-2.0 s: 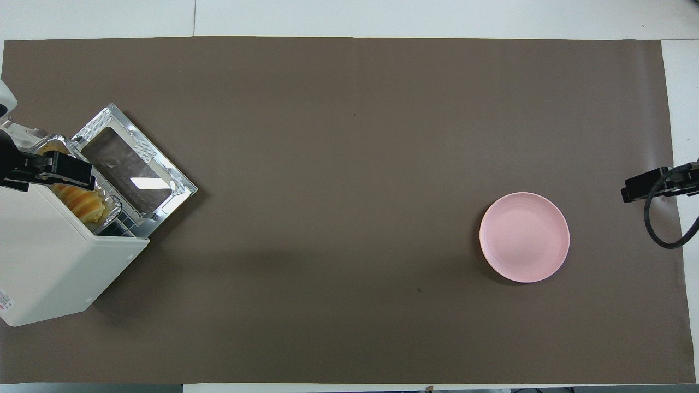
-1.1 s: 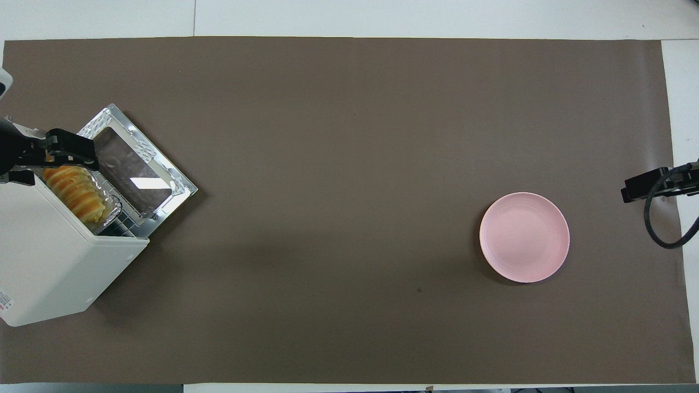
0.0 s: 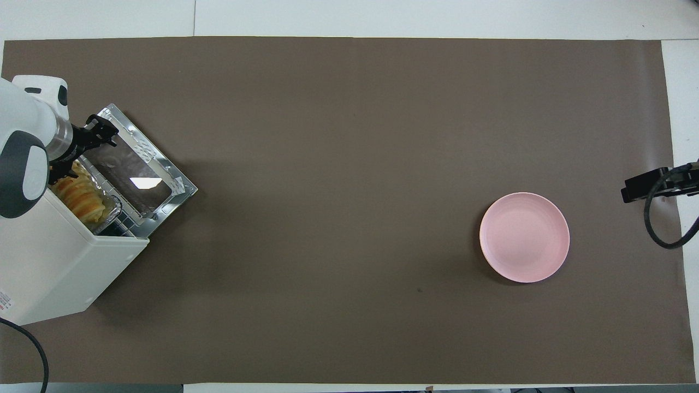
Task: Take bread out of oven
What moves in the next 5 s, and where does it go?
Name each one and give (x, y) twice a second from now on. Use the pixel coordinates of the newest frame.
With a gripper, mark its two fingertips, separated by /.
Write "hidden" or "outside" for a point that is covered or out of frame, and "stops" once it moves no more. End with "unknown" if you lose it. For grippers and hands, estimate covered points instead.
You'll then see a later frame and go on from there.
aluminium foil tray: (71, 188) (79, 186) (98, 181) (180, 158) (292, 164) (310, 177) stops
golden ridged bread loaf: (74, 191) (82, 189) (102, 179) hidden (306, 165) (317, 178) stops
robot's left gripper: (105, 140)/(68, 170) (118, 151)/(87, 177) (116, 168)/(115, 169) (210, 138)/(210, 138) (326, 180)/(325, 180) (339, 186)/(331, 185) (280, 128)/(235, 137) (106, 158)/(45, 164) (77, 202)/(12, 205) (81, 203)/(16, 205) (83, 204)/(18, 205)
robot's right gripper: (687, 188)/(628, 195) (687, 188)/(628, 195) (687, 188)/(628, 195) (687, 188)/(628, 195) (687, 188)/(628, 195) (687, 188)/(628, 195) (686, 193)/(627, 199) (690, 202)/(630, 208) (588, 194)/(532, 192) (452, 191)/(405, 183) (392, 199)/(350, 188)

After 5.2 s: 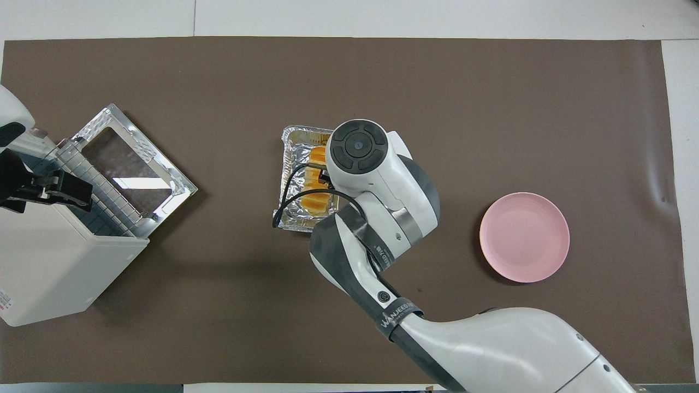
aluminium foil tray: (311, 179) (311, 179) (315, 181) (319, 182) (358, 162) (435, 122) (490, 113) (495, 116) stops
golden ridged bread loaf: (319, 180) (319, 180) (323, 181) (326, 181) (365, 162) (441, 122) (495, 112) (498, 116) stops
robot's left gripper: (81, 203)/(16, 205) (84, 201)/(18, 202) (94, 196)/(30, 196) (90, 195)/(26, 196) stops
robot's right gripper: (378, 195)/(339, 185) (374, 185)/(336, 174) (375, 190)/(339, 186) (350, 191)/(344, 190) (364, 181)/(364, 181) (464, 125)/(464, 125) (519, 114)/(519, 114) (524, 118)/(520, 119) (552, 122)/(519, 130) (531, 117)/(491, 127) (516, 117)/(478, 127)

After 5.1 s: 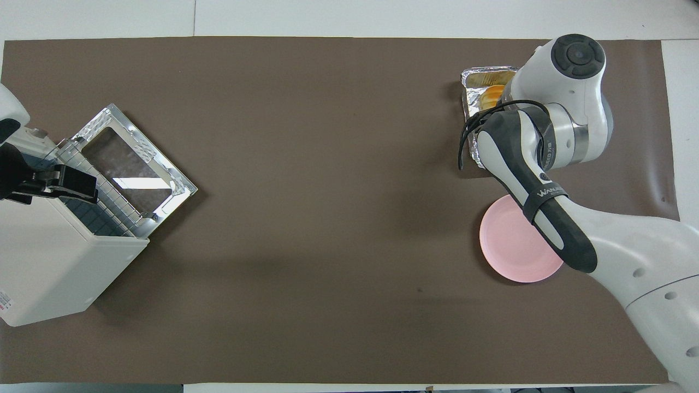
golden ridged bread loaf: (496, 118) (499, 118) (502, 118) (507, 119) (530, 171) (524, 219) (511, 227) stops
robot's right gripper: (515, 118)/(477, 128) (509, 123)/(486, 129) (503, 124)/(498, 125) (515, 126)/(511, 127) (538, 178)/(534, 179) (528, 234)/(524, 234) (510, 233)/(506, 234) (535, 229)/(503, 234) (612, 202)/(558, 208) (693, 201)/(629, 210) (695, 192)/(633, 200)

